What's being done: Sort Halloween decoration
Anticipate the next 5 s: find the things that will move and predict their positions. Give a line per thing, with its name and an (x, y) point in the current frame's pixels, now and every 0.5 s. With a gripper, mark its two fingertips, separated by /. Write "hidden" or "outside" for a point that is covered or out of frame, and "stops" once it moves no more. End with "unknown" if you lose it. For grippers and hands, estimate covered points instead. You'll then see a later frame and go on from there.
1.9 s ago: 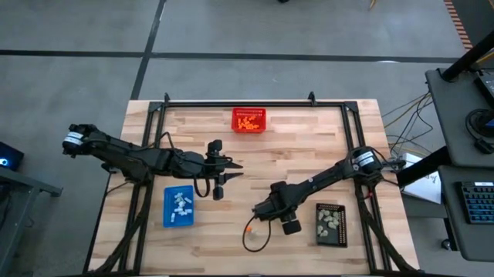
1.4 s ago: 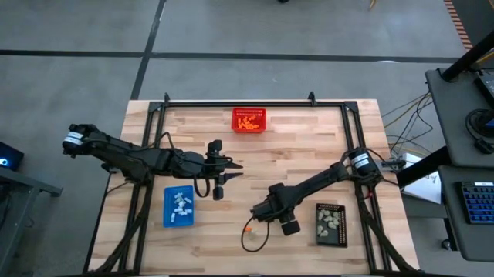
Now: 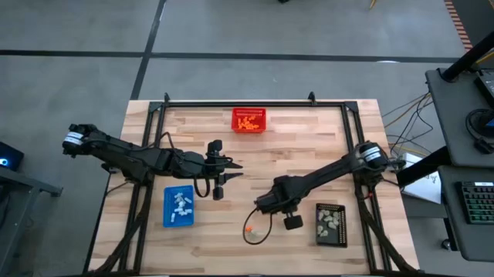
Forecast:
robot's left gripper: (243, 168)/(243, 172) (243, 168)/(243, 172) (243, 168)/(243, 172) (243, 168)/(243, 172) (243, 169)/(243, 173) (246, 175)/(247, 180) (251, 196)/(251, 204) (247, 217)/(247, 226) (245, 220)/(245, 228) (246, 220)/(246, 231) (249, 223)/(249, 234)
robot's right gripper: (285, 207)/(285, 207) (315, 209)/(315, 209) (327, 223)/(327, 223) (326, 223)/(326, 222) (325, 227)/(327, 221) (306, 218)/(306, 211) (290, 220)/(289, 213) (285, 226)/(285, 220) stops

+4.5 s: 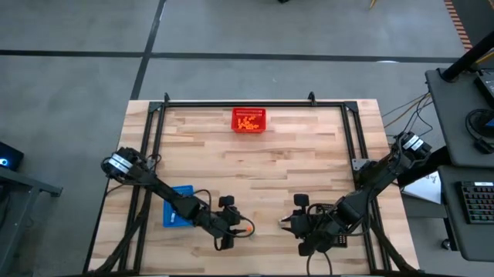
small orange decoration: (248, 229) (248, 229) (248, 229) (248, 229) (247, 228) (243, 217) (243, 188) (246, 156) (250, 129) (252, 118) (252, 118)
robot's left gripper: (246, 220)/(246, 231) (249, 223)/(249, 234) (246, 222)/(247, 232) (247, 223)/(248, 231) (247, 226)/(247, 228) (243, 218)/(243, 219) (244, 190)/(244, 191) (243, 142)/(243, 143) (248, 117)/(248, 118) (245, 119)/(245, 120) (243, 116)/(244, 119)
robot's right gripper: (283, 228)/(282, 223) (283, 227)/(282, 223) (283, 227)/(283, 222) (283, 227)/(283, 222) (283, 227)/(283, 222) (283, 227)/(283, 222) (278, 218)/(278, 214) (270, 196)/(270, 193) (266, 174)/(266, 172) stops

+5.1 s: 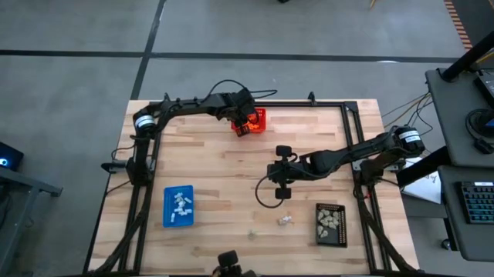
robot's left gripper: (243, 116)/(244, 119) (245, 116)/(246, 119) (249, 127)/(250, 131) (240, 153)/(241, 157) (234, 164)/(234, 168) (233, 166)/(234, 170) stops
robot's right gripper: (269, 174)/(269, 171) (269, 174)/(269, 171) (269, 178)/(269, 175) (270, 185)/(270, 183) (272, 200)/(272, 198) (275, 219)/(276, 217) (284, 218)/(284, 216) (282, 226)/(282, 217) (280, 229)/(280, 219) stops

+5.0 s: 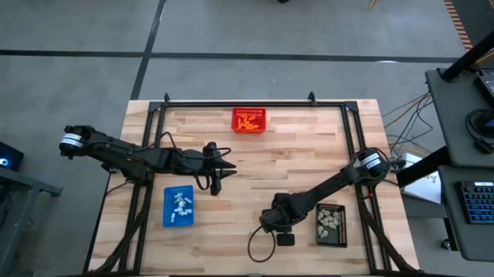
robot's right gripper: (279, 226)/(279, 222) (279, 224)/(279, 220) (293, 221)/(293, 217) (310, 224)/(311, 220) (328, 226)/(329, 223) (331, 232)/(332, 228) (332, 234)/(334, 227) (324, 231)/(325, 224) (305, 220)/(306, 212) (297, 222)/(297, 214) (291, 221)/(291, 214)

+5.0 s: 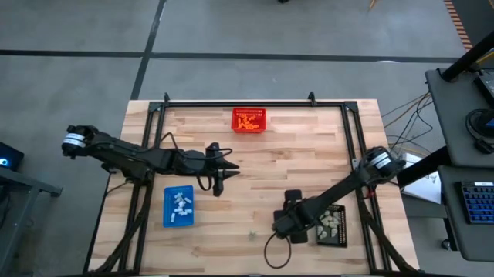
small white decoration: hidden hidden hidden hidden (255, 214) (247, 207) (245, 199) (244, 196) (244, 196) (243, 194) hidden
robot's left gripper: (239, 168)/(240, 172) (240, 168)/(240, 171) (240, 168)/(241, 171) (240, 168)/(241, 172) (242, 188)/(241, 193) (240, 196)/(238, 200) (242, 186)/(240, 197) (247, 187)/(245, 200) (247, 190)/(245, 197) (246, 193)/(246, 194) (232, 186)/(232, 186)
robot's right gripper: (291, 221)/(291, 214) (289, 221)/(288, 214) (287, 221)/(287, 218) (285, 216)/(285, 215) (262, 213)/(262, 213) (245, 206)/(245, 206) (245, 198)/(245, 198) (244, 195)/(244, 195) (244, 195)/(244, 195) (244, 197)/(244, 193) (245, 197)/(246, 190)

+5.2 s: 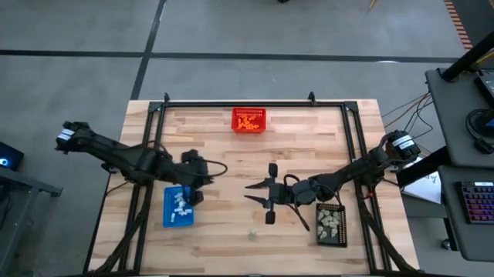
robot's left gripper: (215, 181)/(215, 181) (185, 193)/(185, 193) (181, 194)/(182, 196) (185, 191)/(186, 195) (218, 185)/(218, 189) (231, 192)/(231, 195) (246, 202)/(246, 204) (238, 204)/(238, 207) (229, 199)/(228, 202) stops
robot's right gripper: (245, 195)/(246, 188) (245, 195)/(246, 188) (245, 195)/(246, 188) (246, 196)/(246, 190) (255, 206)/(255, 201) (263, 219)/(262, 214) (260, 221)/(259, 216) (253, 226)/(251, 221) (250, 233)/(248, 227) (253, 237)/(249, 226) (252, 237)/(250, 228)

